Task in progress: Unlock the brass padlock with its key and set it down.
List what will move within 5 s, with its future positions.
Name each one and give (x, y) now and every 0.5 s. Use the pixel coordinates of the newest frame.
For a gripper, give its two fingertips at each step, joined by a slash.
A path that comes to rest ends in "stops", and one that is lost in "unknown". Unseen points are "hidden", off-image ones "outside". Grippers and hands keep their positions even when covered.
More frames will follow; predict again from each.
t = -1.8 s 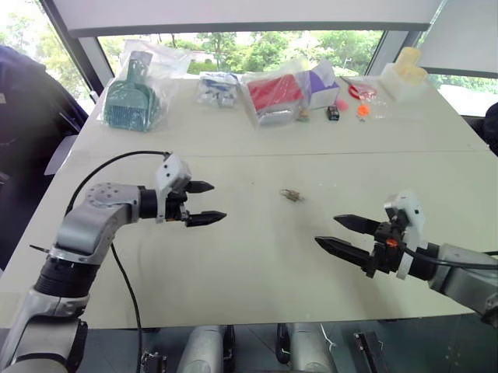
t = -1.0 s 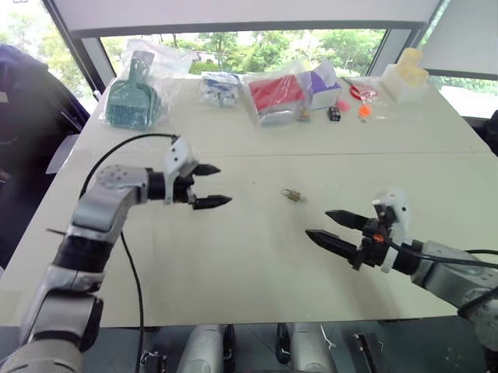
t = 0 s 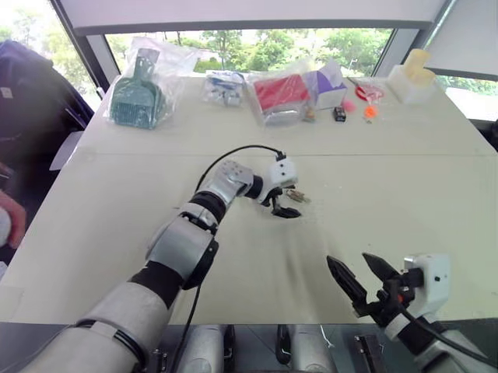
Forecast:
brass padlock with key: (296, 196) (293, 200) (291, 204) (291, 205) (290, 206) (291, 208) (291, 207) (290, 209) (286, 215) (283, 213) (284, 205)
left gripper: (296, 187)/(302, 215) (292, 180)/(300, 205) (287, 172)/(297, 195) (283, 172)/(292, 194) (280, 176)/(285, 202) (297, 188)/(296, 218) (301, 186)/(299, 218) (294, 193)/(291, 221) (290, 206)/(286, 227) (286, 207)/(284, 224) (285, 196)/(289, 222)
right gripper: (327, 256)/(362, 253) (323, 246)/(359, 244) (320, 236)/(355, 236) (318, 232)/(354, 233) (320, 227)/(356, 229) (322, 225)/(358, 227) (325, 227)/(361, 231) (325, 227)/(361, 232) (327, 225)/(364, 230) (327, 221)/(364, 226) (326, 219)/(362, 224)

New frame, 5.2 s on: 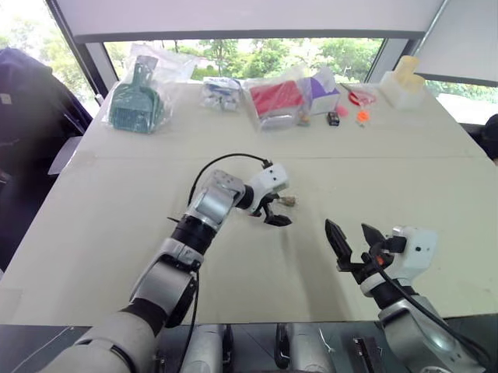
brass padlock with key: (286, 201) (288, 202) (288, 202) (287, 201) (284, 194) (292, 167) (297, 157) (302, 147) (304, 144) (304, 150) (312, 156)
left gripper: (286, 190)/(292, 223) (284, 189)/(286, 220) (291, 190)/(293, 220) (292, 192)/(293, 214) (289, 190)/(291, 199) (296, 162)/(297, 175) (303, 150)/(304, 163) (309, 138)/(310, 152) (312, 132)/(313, 147) (314, 142)/(313, 156) (321, 147)/(318, 163)
right gripper: (326, 218)/(362, 223) (329, 225)/(365, 231) (331, 232)/(368, 239) (329, 231)/(365, 238) (324, 206)/(353, 213) (320, 143)/(323, 149) (319, 138)/(321, 144) (317, 132)/(318, 140) (316, 133)/(317, 140) (319, 147)/(321, 154) (306, 156)/(311, 164)

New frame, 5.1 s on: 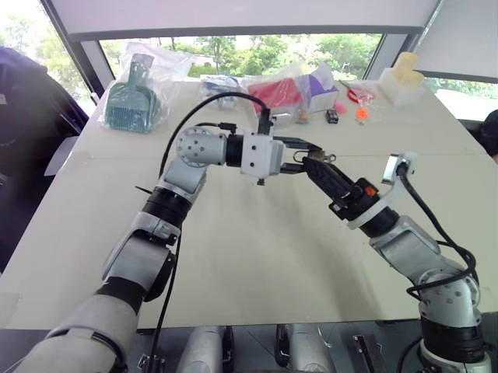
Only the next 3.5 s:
brass padlock with key: (314, 157) (308, 159) (308, 162) (307, 159) (303, 159) (297, 166) (296, 185) (289, 203)
left gripper: (322, 148)/(319, 164) (314, 145)/(313, 166) (302, 121)/(303, 167) (293, 119)/(298, 162) (294, 119)/(298, 160) (288, 123)/(294, 163) (250, 170)/(257, 202) (250, 179)/(260, 210)
right gripper: (303, 157)/(308, 166) (304, 155)/(305, 161) (304, 158)/(307, 165) (303, 154)/(306, 161) (299, 156)/(301, 162) (295, 164)/(297, 172) (293, 182)/(295, 189) (279, 193)/(285, 203)

